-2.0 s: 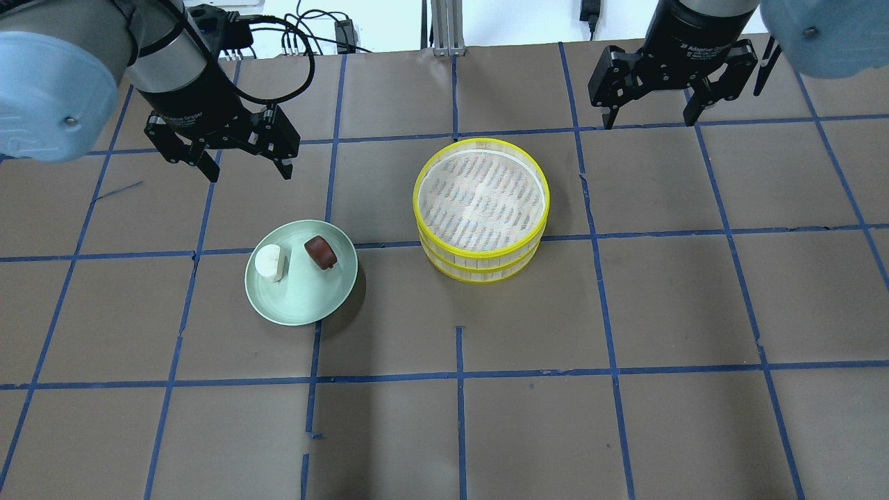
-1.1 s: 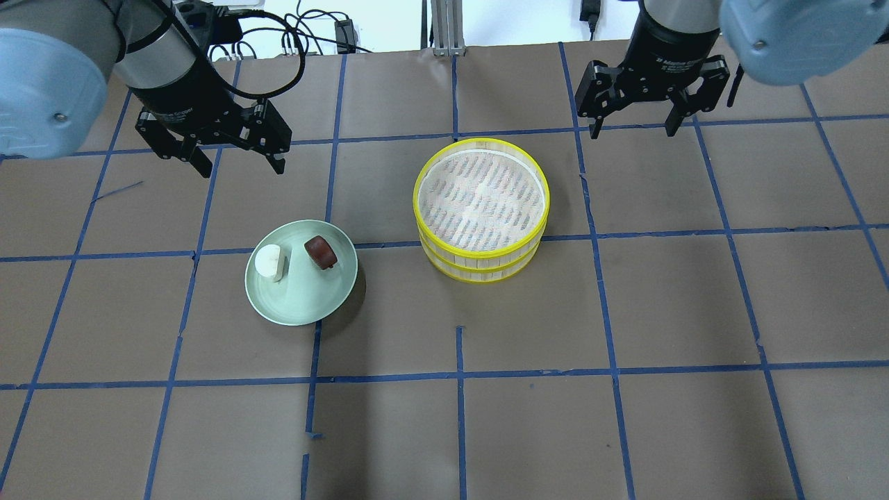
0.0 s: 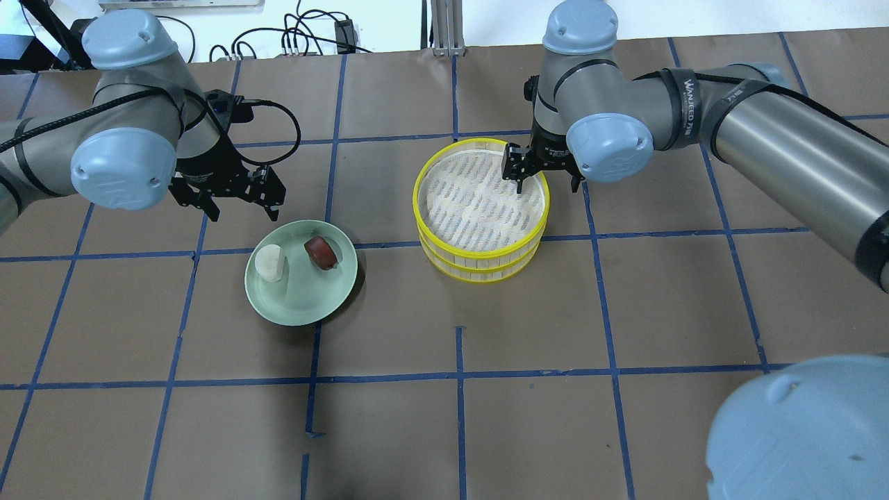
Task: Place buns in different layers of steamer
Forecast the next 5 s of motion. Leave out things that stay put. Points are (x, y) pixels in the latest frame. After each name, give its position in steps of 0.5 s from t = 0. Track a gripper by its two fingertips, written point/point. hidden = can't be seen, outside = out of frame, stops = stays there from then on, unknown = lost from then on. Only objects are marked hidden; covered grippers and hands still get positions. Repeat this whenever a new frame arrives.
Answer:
yellow-rimmed steamer tray: (481, 204) (483, 202) (489, 196) (544, 183) (649, 158) (678, 149) stops
robot's left gripper: (221, 218)/(275, 217) (232, 232)/(282, 231) (246, 250)/(293, 250) (260, 249)/(279, 249) (266, 247)/(272, 247) (252, 239)/(284, 239) (266, 243)/(274, 242) (261, 242)/(280, 241) (250, 247)/(296, 243) (256, 256)/(297, 252) (272, 256)/(280, 256)
robot's right gripper: (521, 187)/(572, 186) (535, 190)/(562, 189) (554, 190)/(559, 190) (615, 173)/(621, 172) (728, 150)/(734, 150) (768, 135)/(775, 135) stops

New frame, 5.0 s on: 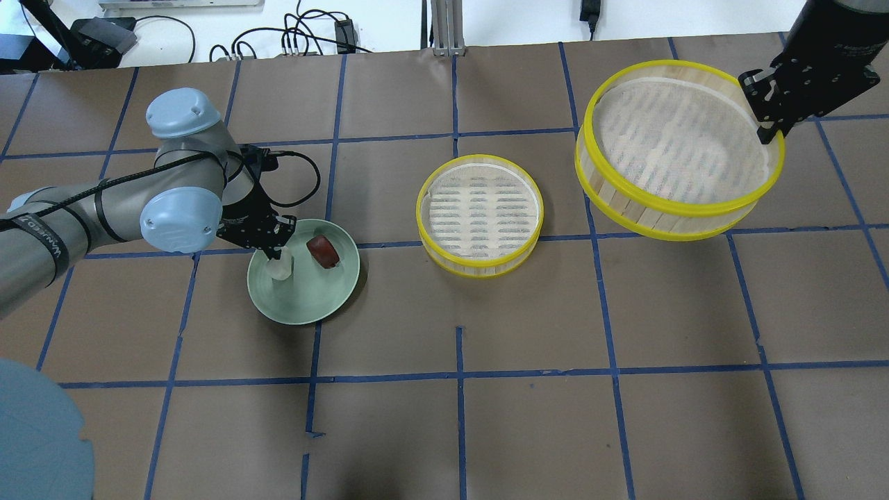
yellow-rimmed steamer tray: (679, 150) (679, 150) (679, 150) (679, 150) (679, 150) (677, 149) (672, 148) (615, 147) (522, 163) (476, 182) (476, 189)
white bun: (279, 262) (301, 220) (374, 182) (449, 184) (474, 186) (482, 184) (488, 182) (490, 181) hidden hidden hidden
robot's left gripper: (272, 256)/(280, 256) (278, 219)/(281, 219) (366, 174)/(368, 174) (452, 179)/(454, 178) (443, 182)/(476, 174) (431, 181)/(480, 171) (415, 177)/(465, 170) (320, 176)/(369, 173) (271, 202)/(319, 202) (269, 230)/(316, 228) (284, 242)/(331, 231)
robot's right gripper: (764, 138)/(771, 138) (764, 138)/(771, 138) (764, 138)/(771, 138) (764, 139)/(770, 138) (763, 139)/(770, 139) (762, 138)/(769, 138) (759, 138)/(766, 137) (703, 138)/(710, 138) (577, 161)/(582, 161) (539, 185)/(544, 185) (539, 192)/(543, 192)

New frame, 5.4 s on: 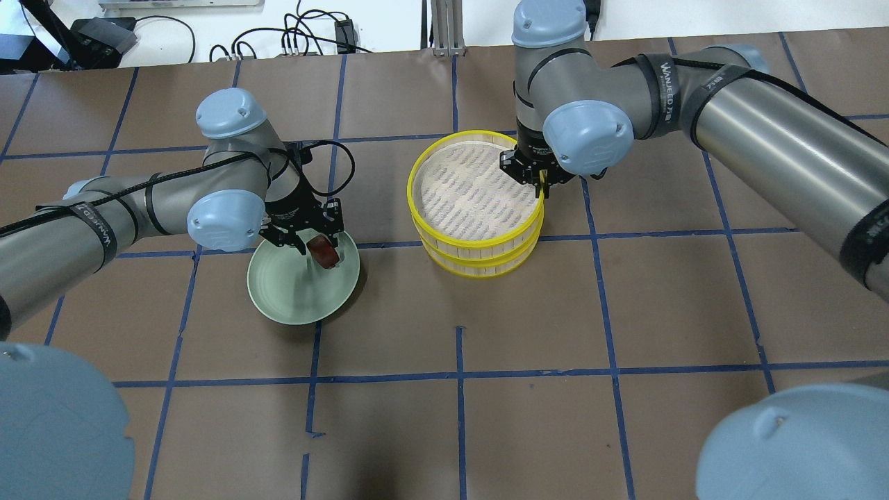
brown bun: (322, 251) (324, 237) (325, 222) (327, 207) (331, 189) (335, 182) (351, 181) (374, 179) (411, 176) (439, 175) (451, 178)
robot's left gripper: (303, 251)/(337, 242) (317, 241)/(323, 239) (312, 217)/(318, 215) (325, 203)/(330, 201) (328, 181)/(333, 180) (334, 177)/(339, 176) (336, 177)/(341, 176) (367, 174)/(372, 172) (405, 171)/(409, 168) (434, 169)/(439, 165) (426, 179)/(463, 150)
robot's right gripper: (540, 192)/(545, 192) (543, 192)/(548, 192) (545, 195)/(550, 195) (545, 194)/(549, 194) (541, 197)/(553, 197) (527, 184)/(571, 184) (584, 137)/(646, 142) (618, 123)/(697, 133) (625, 133)/(706, 139) stops

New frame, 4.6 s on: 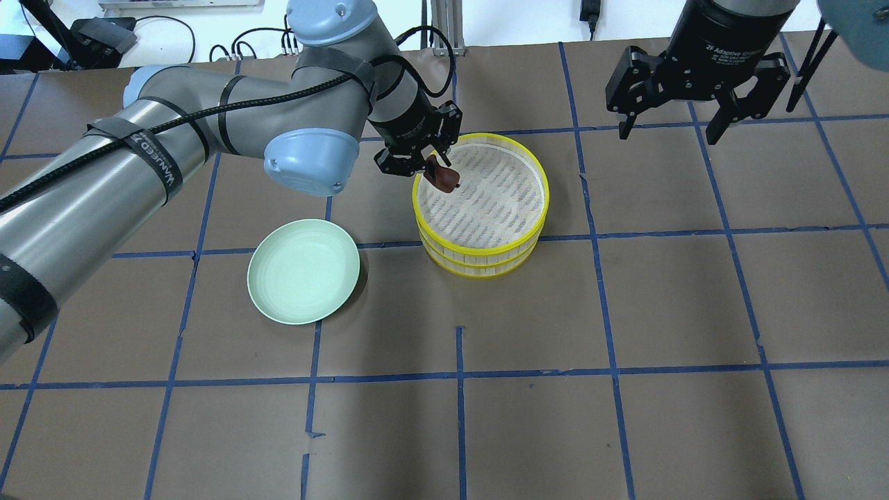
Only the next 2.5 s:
robot's left gripper: (435, 171)/(444, 164) (422, 178)/(465, 146) (364, 168)/(419, 151) (251, 162)/(310, 151) (196, 178)/(259, 171) (195, 180)/(259, 170)

